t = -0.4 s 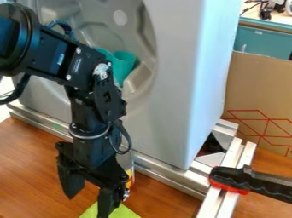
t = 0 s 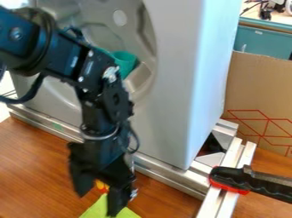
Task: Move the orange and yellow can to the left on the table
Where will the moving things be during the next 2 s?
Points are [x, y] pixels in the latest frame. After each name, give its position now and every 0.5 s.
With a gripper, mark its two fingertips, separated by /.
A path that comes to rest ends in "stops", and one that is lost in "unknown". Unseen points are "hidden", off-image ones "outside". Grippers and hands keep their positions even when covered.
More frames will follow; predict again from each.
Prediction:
orange and yellow can: [112, 169] [112, 169] [112, 169] [89, 160] [76, 154]
black robot gripper: [81, 196]/[112, 215] [120, 188]/[148, 205] [131, 189]/[158, 206] [91, 174]/[119, 186] [67, 165]/[96, 175]

